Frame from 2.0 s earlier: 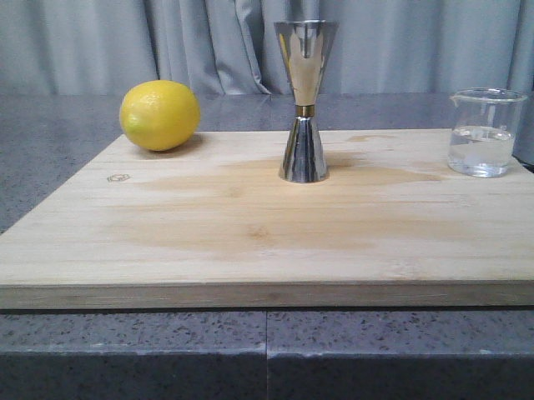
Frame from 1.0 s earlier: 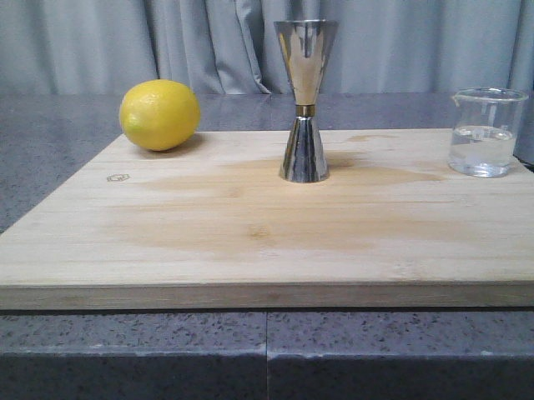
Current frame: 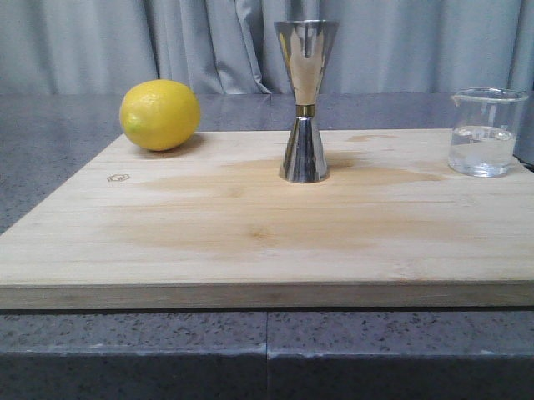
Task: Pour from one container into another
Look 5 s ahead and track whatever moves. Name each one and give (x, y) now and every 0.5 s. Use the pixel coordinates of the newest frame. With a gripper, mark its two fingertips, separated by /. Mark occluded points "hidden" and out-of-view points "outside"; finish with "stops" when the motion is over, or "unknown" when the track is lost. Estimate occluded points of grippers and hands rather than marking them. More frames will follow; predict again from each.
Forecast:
yellow lemon: (159, 115) (159, 115) (159, 115) (159, 115) (159, 115) (159, 115) (159, 115) (161, 115) (163, 115) (149, 111) (162, 115)
robot's left gripper: outside outside outside outside outside outside (141, 50)/(159, 47) (248, 96)/(271, 102) (302, 119)/(326, 129) (313, 97)/(334, 108) (325, 131)/(346, 142)

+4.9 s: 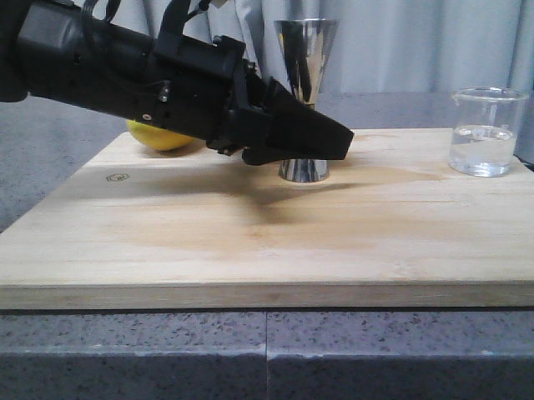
yellow lemon: (164, 116) (153, 110) stops
steel jigger: (305, 101) (305, 101) (305, 101) (307, 102) (313, 87) (293, 37) (277, 19) stops
robot's left gripper: (324, 132)/(345, 143) (331, 120)/(352, 130) (331, 120)/(351, 131) (335, 121)/(345, 127) (341, 119)/(348, 122) (331, 39)/(338, 41) (304, 29)/(310, 30) stops
robot's right gripper: outside outside outside outside outside outside outside (506, 102)/outside (503, 107)/outside (514, 111)/outside (467, 128)/outside

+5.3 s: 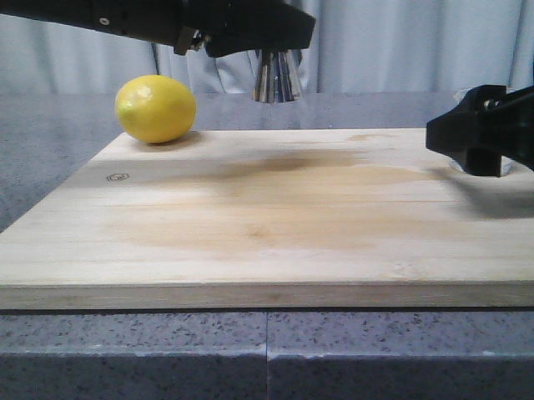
steel jigger: (277, 19) (277, 19) (277, 19) (277, 19) (281, 41) (286, 78) (293, 80) (303, 82) stops
small glass beaker: (486, 132) (486, 132) (480, 131) (488, 102) (447, 65) (424, 12) (407, 0) (384, 0) (370, 0) hidden hidden
robot's left gripper: (304, 29)/(310, 31) (304, 29)/(310, 31) (304, 29)/(310, 31) (304, 29)/(310, 31) (311, 52)/(317, 55) (315, 94)/(320, 97) (327, 96)/(332, 99) (336, 97)/(341, 100) stops
robot's right gripper: (443, 137)/(513, 135) (435, 136)/(493, 134) (442, 136)/(485, 134) (449, 108)/(494, 106) (412, 75)/(452, 67) (390, 26)/(427, 11) (370, 2)/outside (350, 8)/outside (345, 17)/outside outside outside

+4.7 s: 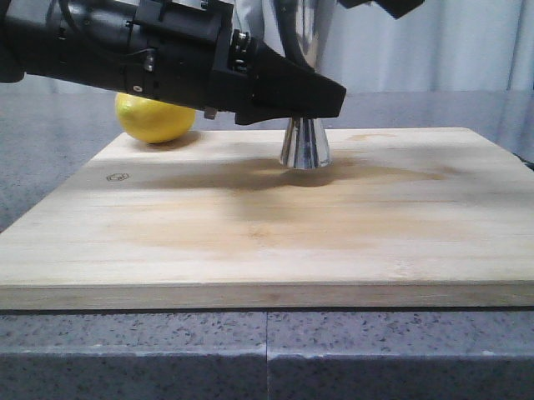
robot's right gripper: outside outside (348, 1)/outside outside outside outside outside outside outside outside outside

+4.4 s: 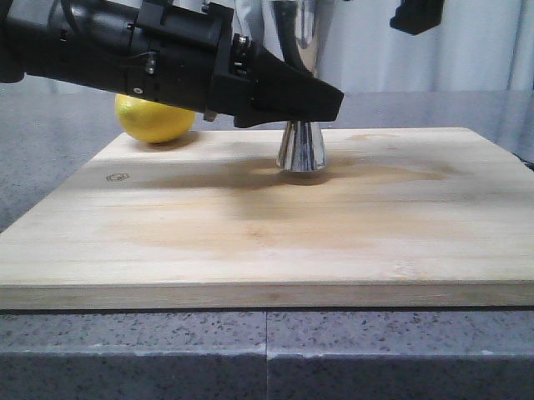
steel jigger: (302, 86) (302, 86) (302, 86) (303, 85) (304, 84) (304, 84) (302, 85) (300, 85) (298, 86) (268, 73) (268, 81)
small glass beaker: hidden hidden hidden (497, 53) (464, 97) (453, 122) stops
robot's left gripper: (334, 100)/(339, 103) (334, 100)/(339, 103) (334, 100)/(339, 103) (335, 99)/(340, 102) (336, 98)/(341, 101) (336, 98)/(341, 101) (336, 98)/(341, 102) (331, 104)/(336, 108) (328, 100)/(334, 104) (295, 88)/(300, 92) (292, 91)/(297, 95)
robot's right gripper: outside outside (474, 2)/outside (464, 61)/(506, 58) (426, 104)/(464, 101) (416, 131)/(454, 127) (409, 121)/(466, 115) (453, 41)/(519, 36) outside outside outside

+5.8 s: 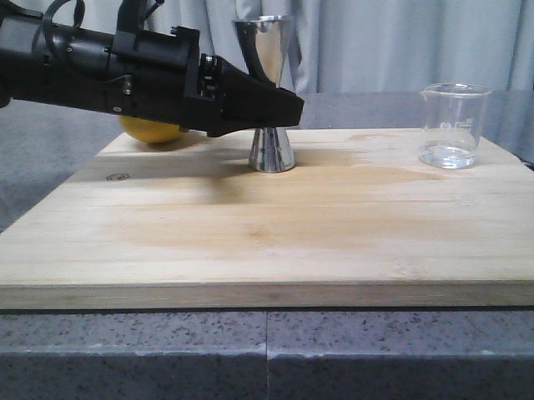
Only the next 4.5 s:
robot's left gripper: (298, 109)/(302, 113) (298, 109)/(303, 114) (296, 103)/(308, 113) (279, 108)/(292, 121) (229, 101)/(244, 115) outside outside stops

